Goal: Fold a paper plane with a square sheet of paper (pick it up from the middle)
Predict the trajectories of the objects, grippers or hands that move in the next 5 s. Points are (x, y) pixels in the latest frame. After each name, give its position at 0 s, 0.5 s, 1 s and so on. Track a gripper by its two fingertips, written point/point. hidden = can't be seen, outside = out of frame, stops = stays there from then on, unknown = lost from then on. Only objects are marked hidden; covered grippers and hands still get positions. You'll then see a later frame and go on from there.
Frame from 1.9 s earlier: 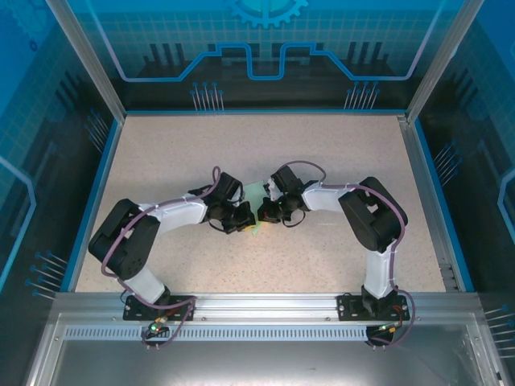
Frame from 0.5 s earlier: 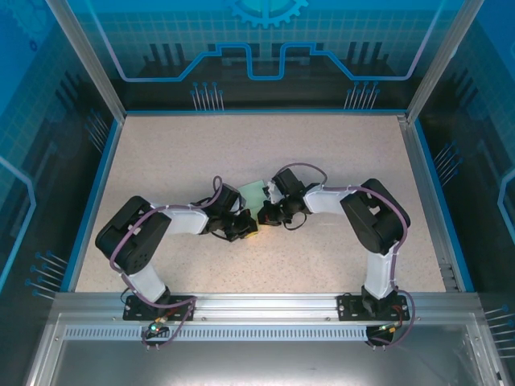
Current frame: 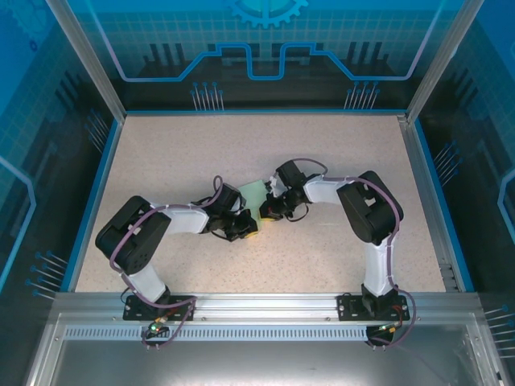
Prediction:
robot's left gripper: (256, 233)/(256, 233) (256, 233)/(256, 233) (256, 233)/(256, 233) (256, 233)/(256, 233) (256, 233)/(256, 233) (256, 233)/(256, 233) (255, 234)/(255, 234) (254, 240)/(254, 240) (246, 229)/(250, 227) (251, 216)/(253, 216) (243, 219)/(244, 218)
robot's right gripper: (261, 218)/(261, 218) (274, 193)/(274, 193) (262, 212)/(262, 212) (263, 214)/(263, 214) (271, 194)/(271, 194) (260, 215)/(260, 215) (259, 215)/(259, 215) (259, 216)/(259, 216) (260, 201)/(267, 203) (270, 199)/(278, 201) (263, 201)/(269, 203)

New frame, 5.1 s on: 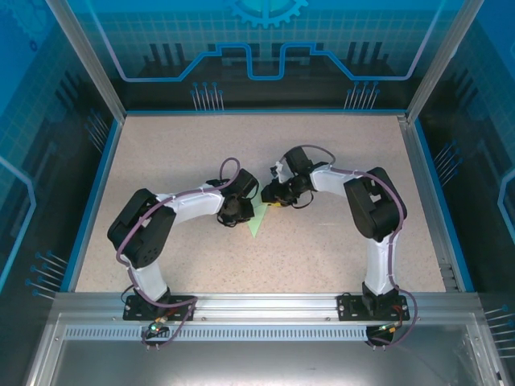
light green folded paper: (255, 204) (263, 195) (271, 194) (279, 206) (282, 204) (280, 207) stops
robot's left gripper: (242, 219)/(244, 218) (241, 218)/(244, 217) (225, 200)/(240, 195) (230, 202)/(249, 202) (252, 203)/(264, 210) (260, 208)/(268, 214) (264, 213)/(269, 218) (265, 214)/(267, 216) (267, 217)/(268, 218) stops
robot's right gripper: (261, 202)/(267, 204) (264, 206)/(264, 206) (278, 181)/(278, 181) (276, 197)/(276, 197) (281, 198)/(281, 198) (279, 204)/(279, 204) (277, 204)/(277, 204) (271, 193)/(282, 204) (277, 195)/(291, 204) (274, 203)/(286, 207) (274, 206)/(284, 210)

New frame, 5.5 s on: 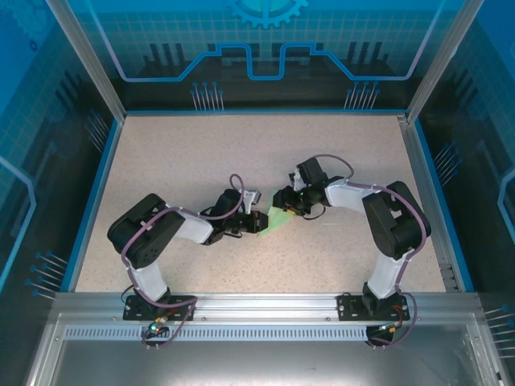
robot's left gripper: (268, 221)/(269, 221) (267, 222)/(269, 222) (259, 214)/(265, 213) (266, 215)/(268, 215) (268, 217)/(269, 217) (266, 220)/(267, 220) (267, 220)/(267, 220) (266, 212)/(269, 211) (268, 213)/(269, 213) (269, 220)/(270, 219) (269, 221)/(270, 221)

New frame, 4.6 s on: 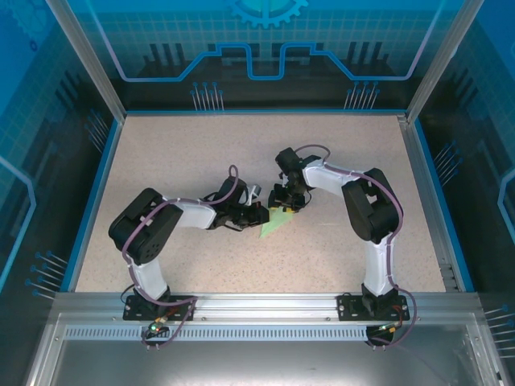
robot's right gripper: (273, 209)/(284, 212) (273, 210)/(285, 212) (273, 210)/(285, 212) (273, 209)/(284, 211) (274, 203)/(281, 204) (270, 212)/(271, 212) (274, 210)/(275, 210) (272, 211)/(273, 211) (274, 214)/(274, 215) (276, 206)/(276, 206) (273, 211)/(274, 212)

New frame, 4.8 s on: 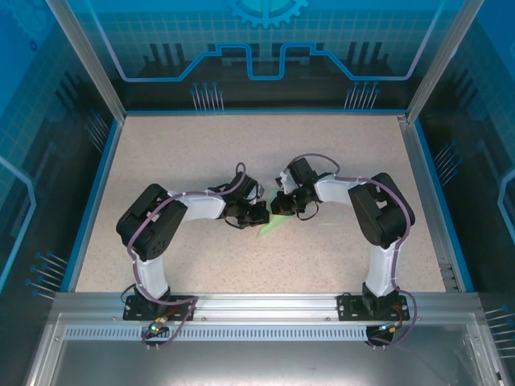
robot's right gripper: (272, 213)/(273, 213) (279, 203)/(279, 203) (288, 192)/(288, 193) (272, 195)/(272, 195) (278, 204)/(278, 204) (298, 180)/(298, 180) (275, 208)/(276, 208) (273, 212)/(273, 213) stops

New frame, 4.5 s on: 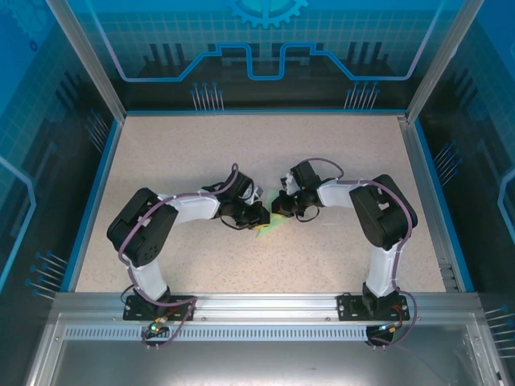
robot's left gripper: (267, 225)/(270, 224) (264, 231)/(266, 231) (262, 232)/(265, 232) (259, 236)/(261, 235) (256, 237)/(258, 237) (261, 223)/(263, 223) (267, 224)/(267, 224) (265, 228)/(266, 227) (254, 242)/(254, 242) (260, 231)/(260, 231) (259, 233)/(259, 233)

